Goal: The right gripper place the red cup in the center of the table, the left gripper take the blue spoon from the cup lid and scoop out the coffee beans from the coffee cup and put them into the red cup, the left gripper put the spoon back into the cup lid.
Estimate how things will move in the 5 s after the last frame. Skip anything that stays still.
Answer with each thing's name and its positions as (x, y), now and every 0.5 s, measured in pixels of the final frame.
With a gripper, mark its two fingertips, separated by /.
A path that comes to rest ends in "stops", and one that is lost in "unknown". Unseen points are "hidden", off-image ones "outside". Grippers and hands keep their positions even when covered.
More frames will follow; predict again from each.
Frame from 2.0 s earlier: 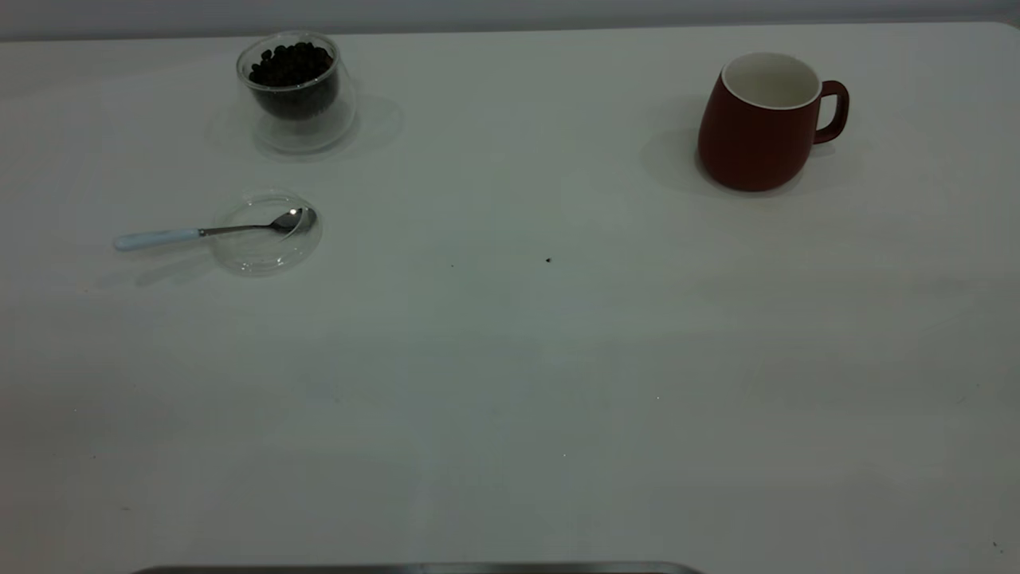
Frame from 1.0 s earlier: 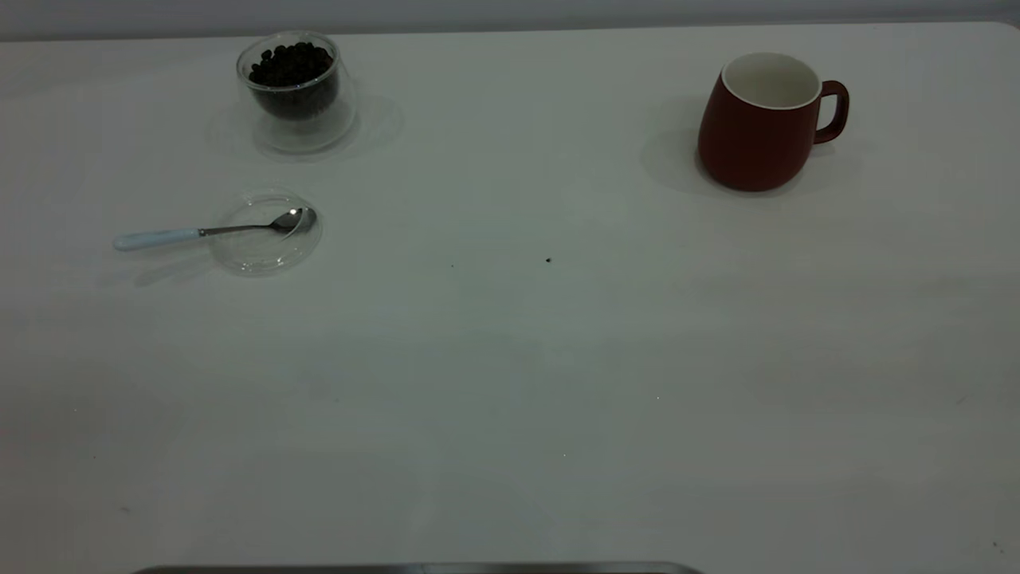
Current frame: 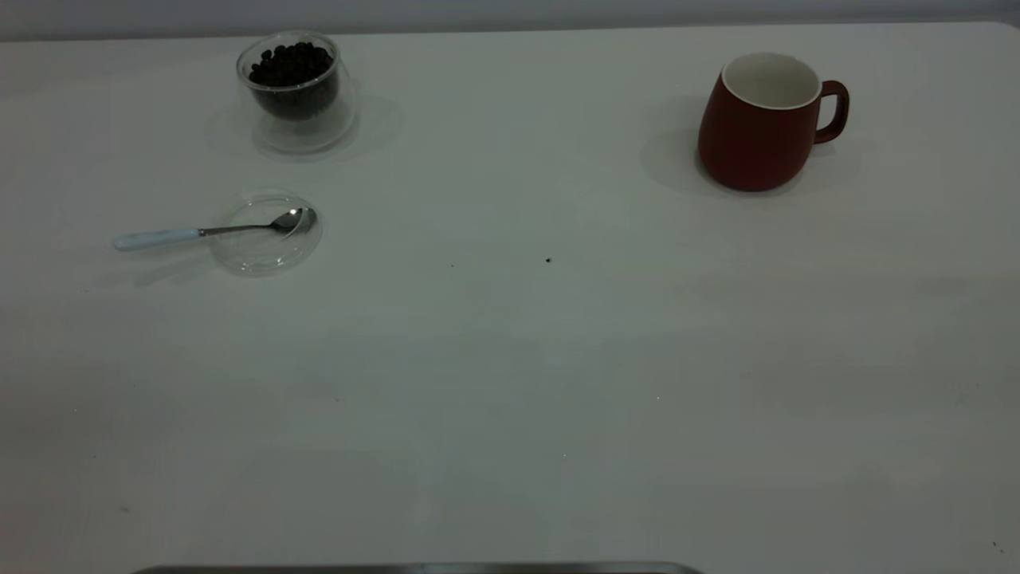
red cup: (767, 121) (767, 121) (767, 121) (767, 121) (767, 121) (767, 121) (767, 121) (767, 121) (755, 121) (708, 130) (640, 146)
robot's right gripper: outside outside outside outside outside outside (968, 96)/(994, 40) (879, 139)/(887, 84) (826, 131)/(827, 75) (747, 132)/(745, 73) (626, 158)/(627, 97)

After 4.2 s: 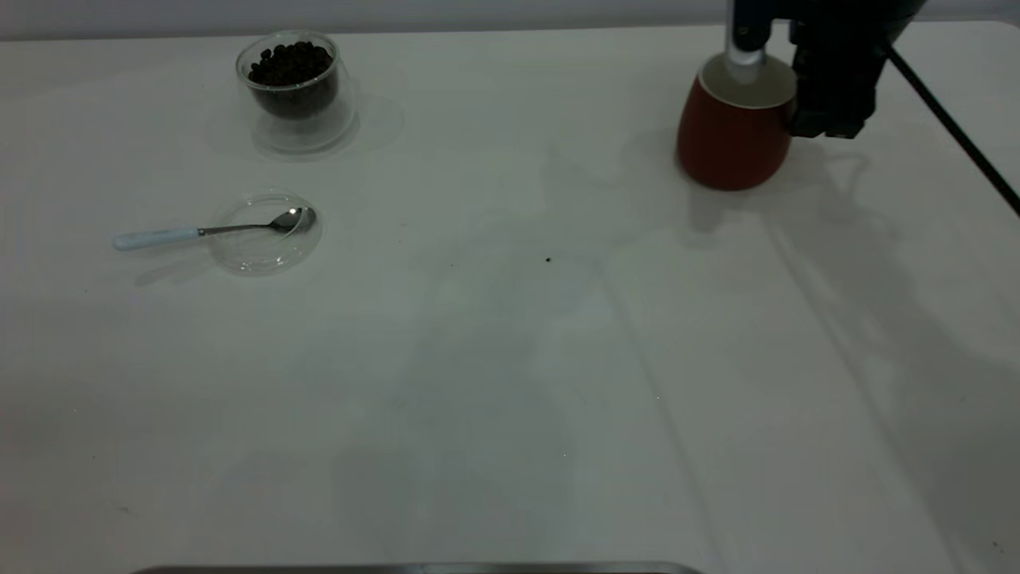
red cup: (743, 121) (675, 137) (607, 154) (540, 170) stops
robot's right gripper: (798, 127)/(799, 69) (685, 143)/(686, 83) (584, 177)/(589, 115) outside outside outside outside outside outside outside outside

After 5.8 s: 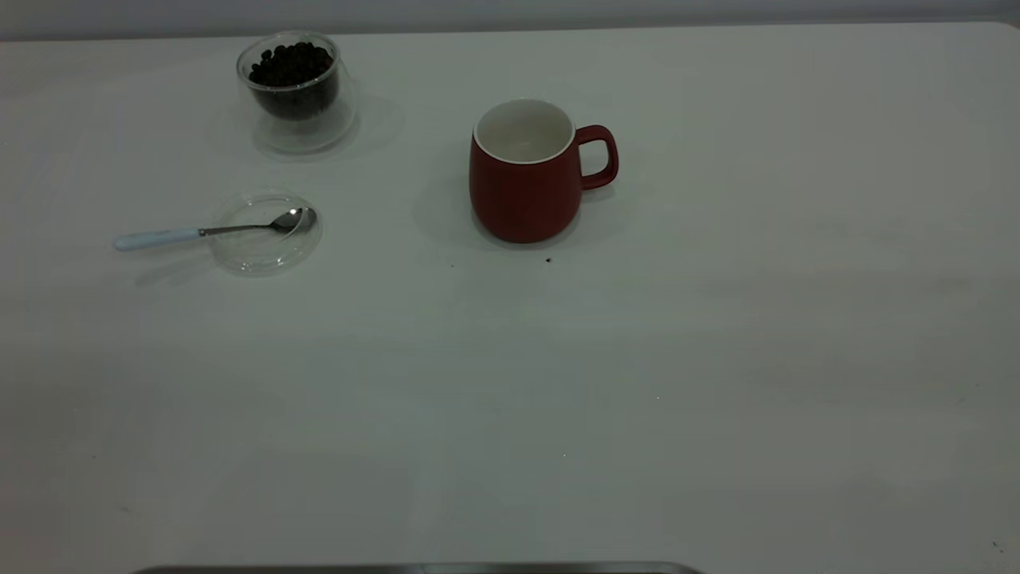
robot's left gripper: outside outside outside outside outside (54, 267)/(78, 218) (113, 270)/(125, 219) (126, 254)/(135, 203) (160, 265)/(171, 215) (173, 256)/(177, 222) (175, 246)/(176, 235)

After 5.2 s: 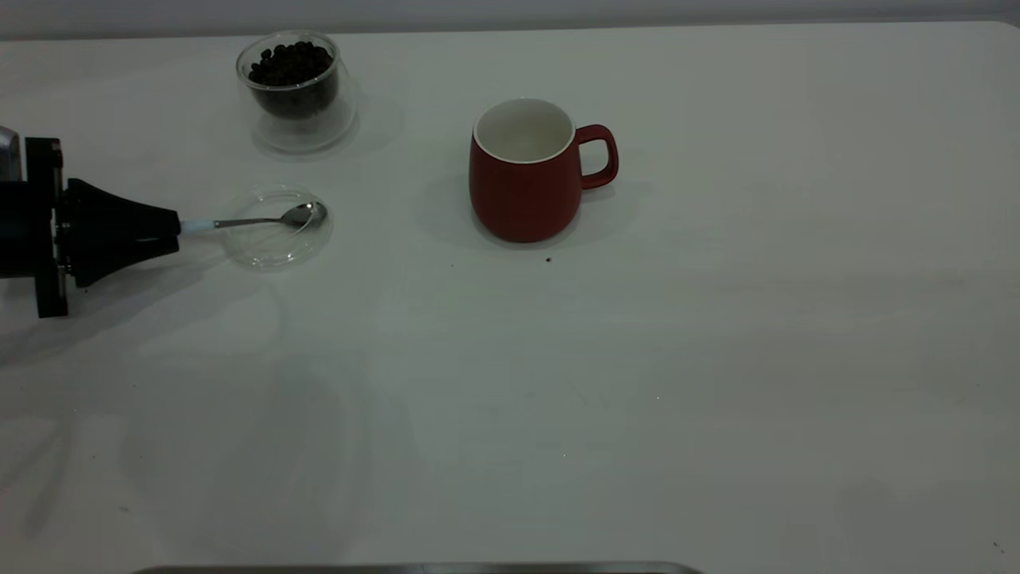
blue-handled spoon: (228, 223) (229, 216) (205, 183) (182, 150) (172, 84) (175, 29) (194, 48) (200, 57) (206, 64) (209, 67) (205, 58)
robot's left gripper: (176, 244)/(177, 232) (176, 239)/(177, 228) (173, 246)/(174, 234) (122, 173)/(124, 160) (53, 34)/(56, 22) (122, 25)/(128, 18) (140, 38)/(147, 32) (162, 61)/(168, 54) (161, 68)/(167, 58) (170, 78)/(175, 67) (174, 82)/(178, 71)

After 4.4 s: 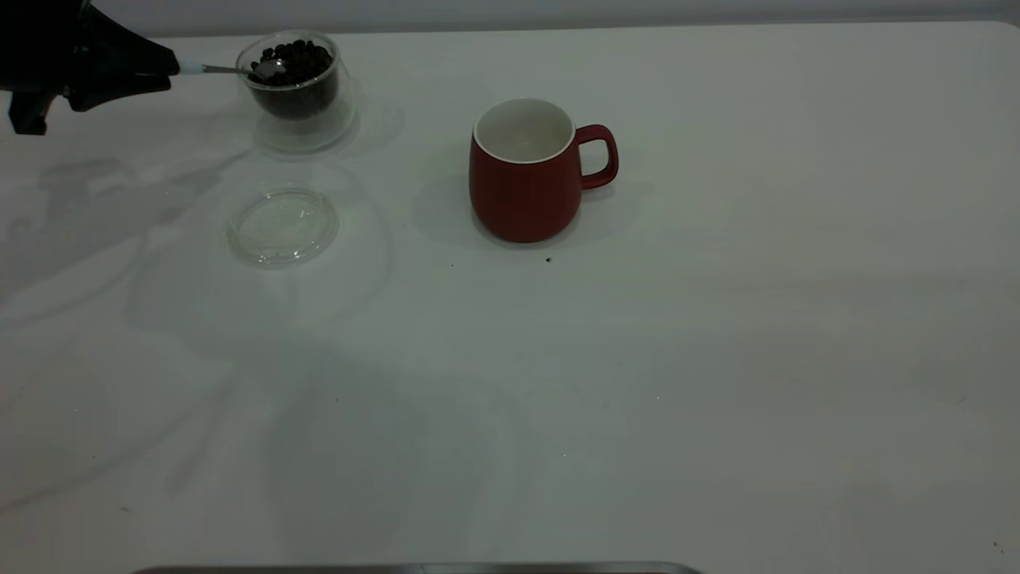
blue-handled spoon: (210, 69) (206, 60) (201, 51) (201, 43) (218, 34) (235, 25) (279, 29) (363, 54) (410, 87) (436, 94) (446, 78)
spoonful of coffee beans: (280, 69) (278, 59) (275, 49) (277, 40) (300, 30) (323, 20) (369, 26) (452, 56) (492, 97) (515, 107) (520, 104)
robot's left gripper: (166, 75)/(171, 65) (174, 82)/(178, 71) (147, 69)/(150, 57) (147, 49)/(148, 35) (154, 22)/(153, 7) (159, 19)/(157, 4) (233, 40)/(233, 25) (310, 60)/(312, 46) (356, 89)/(360, 77) (384, 93)/(389, 84) (393, 87)/(398, 86)

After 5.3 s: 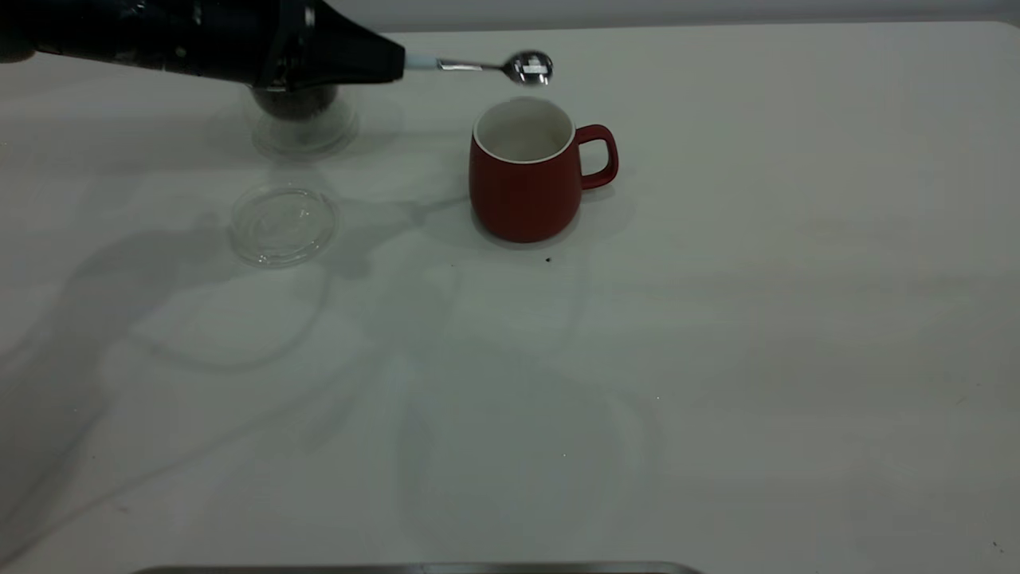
blue-handled spoon: (454, 65) (285, 96) (218, 131) (231, 169) (244, 206) (248, 222) stops
robot's left gripper: (394, 63)/(399, 60) (232, 73)/(232, 61) (62, 155)/(63, 143) (104, 218)/(106, 207) (184, 234)/(187, 224) (191, 233)/(199, 206) (134, 254)/(166, 219) outside outside outside outside

